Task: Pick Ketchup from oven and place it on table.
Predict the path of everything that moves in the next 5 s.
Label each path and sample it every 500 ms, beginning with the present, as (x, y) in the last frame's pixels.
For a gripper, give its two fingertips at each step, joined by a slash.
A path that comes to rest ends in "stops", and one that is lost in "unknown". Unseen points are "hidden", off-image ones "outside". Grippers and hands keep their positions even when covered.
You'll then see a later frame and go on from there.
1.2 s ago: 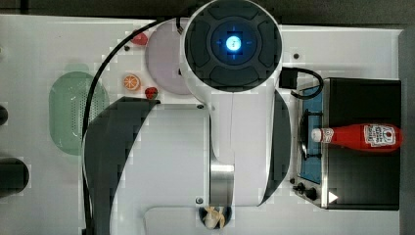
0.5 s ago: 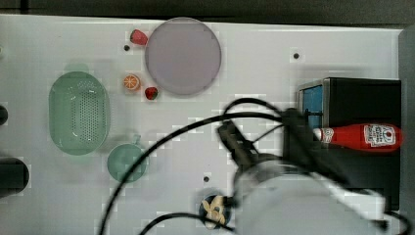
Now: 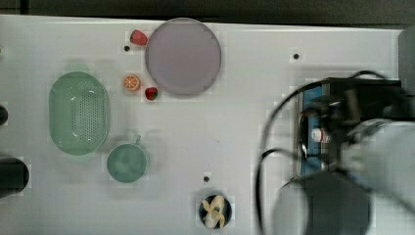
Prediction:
red ketchup bottle: (361, 137) (361, 137) (360, 137) (357, 134) (358, 137) (356, 131) (352, 121) (327, 113) (243, 119) (186, 131) hidden
gripper: (327, 160)/(313, 115) (373, 165)/(371, 124) (392, 171)/(392, 135) (376, 155)/(379, 121) (374, 157)/(379, 128) (382, 149)/(386, 126) (379, 134)/(380, 108) (375, 116)/(370, 81) (280, 93)/(262, 60) (204, 124)/(187, 106) (223, 145)/(209, 127)

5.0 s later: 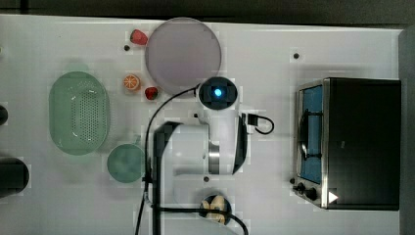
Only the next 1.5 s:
gripper: (225, 144)/(210, 127) (234, 149)/(218, 127) (225, 141)/(207, 117) (223, 103)/(193, 65)

